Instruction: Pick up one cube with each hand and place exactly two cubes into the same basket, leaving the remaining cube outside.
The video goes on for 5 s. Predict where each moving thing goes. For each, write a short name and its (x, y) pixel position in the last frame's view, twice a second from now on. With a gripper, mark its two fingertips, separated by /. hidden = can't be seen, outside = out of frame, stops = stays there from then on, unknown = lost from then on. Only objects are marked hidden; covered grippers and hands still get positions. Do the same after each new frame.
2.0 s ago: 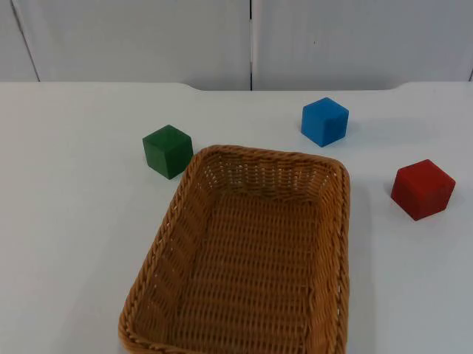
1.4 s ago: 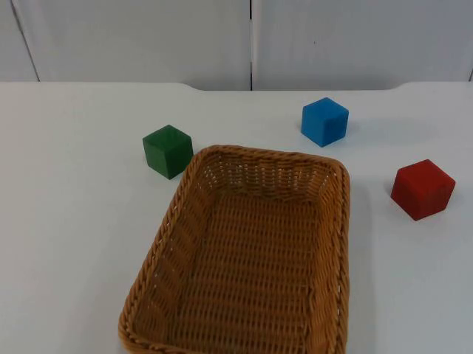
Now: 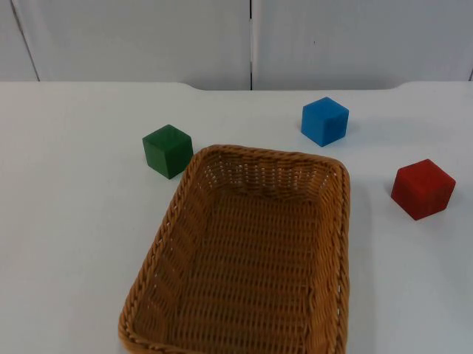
robot's left gripper: outside outside outside outside/(55, 29) (62, 43)/(122, 54) (109, 68)/(159, 83) (126, 110)/(169, 126) (137, 137)/(178, 154) (143, 156)/(182, 173) (145, 155)/(185, 171) (147, 155)/(182, 170)
robot's right gripper: outside outside outside outside (463, 147)/outside (433, 156)/outside (425, 182)/outside (421, 203)/(472, 187) (412, 188)/(463, 171) (408, 206)/(457, 190) (419, 203)/(446, 194)

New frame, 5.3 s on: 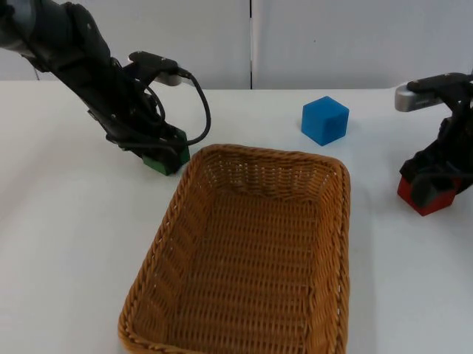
green cube: (165, 149) (159, 99) (150, 38) (143, 25) (124, 47) (106, 91) (150, 136) (169, 193) (177, 221) (189, 245) (198, 278)
red cube: (429, 186) (439, 133) (454, 60) (457, 48) (418, 51) (344, 57) (289, 101) (265, 116) (263, 144) (262, 169) (262, 186)
robot's left gripper: (154, 159)/(175, 168) (149, 97)/(172, 106) (140, 47)/(167, 53) (134, 37)/(162, 41) (113, 59)/(144, 63) (83, 112)/(118, 116) (123, 159)/(160, 167) (167, 213)/(203, 230) (154, 229)/(191, 245) (185, 256)/(221, 277) (180, 289)/(213, 311)
robot's right gripper: (419, 203)/(446, 194) (424, 163)/(452, 154) (450, 70)/outside (452, 66)/outside (411, 75)/(442, 66) (333, 77)/(363, 65) (266, 133)/(292, 117) (262, 136)/(289, 120) (255, 162)/(281, 148) (255, 189)/(280, 174) (252, 199)/(277, 184)

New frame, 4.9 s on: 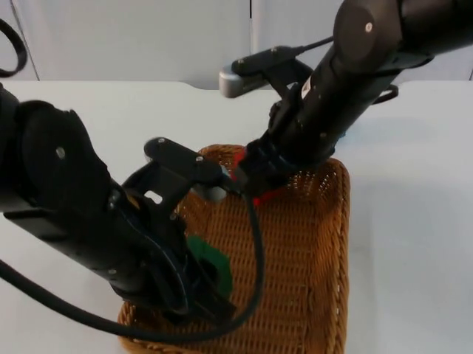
green cube: (198, 277) (197, 278) (205, 284) (210, 290) (210, 293) (209, 297) stops
red cube: (262, 176) (260, 199) (260, 203) stops
robot's left gripper: (180, 288)/(213, 310) (180, 288)/(213, 310) (194, 297)/(225, 323) (195, 296)/(225, 325) (188, 288)/(233, 330) (195, 251)/(243, 292) (199, 199)/(251, 239) (175, 84)/(240, 123) (106, 2)/(178, 46) outside/(26, 64) outside
robot's right gripper: (251, 191)/(277, 177) (253, 221)/(278, 206) (252, 221)/(277, 206) (253, 222)/(278, 208) (253, 223)/(278, 209) (252, 231)/(286, 211) (248, 72)/(290, 57) outside (374, 7)/outside outside outside

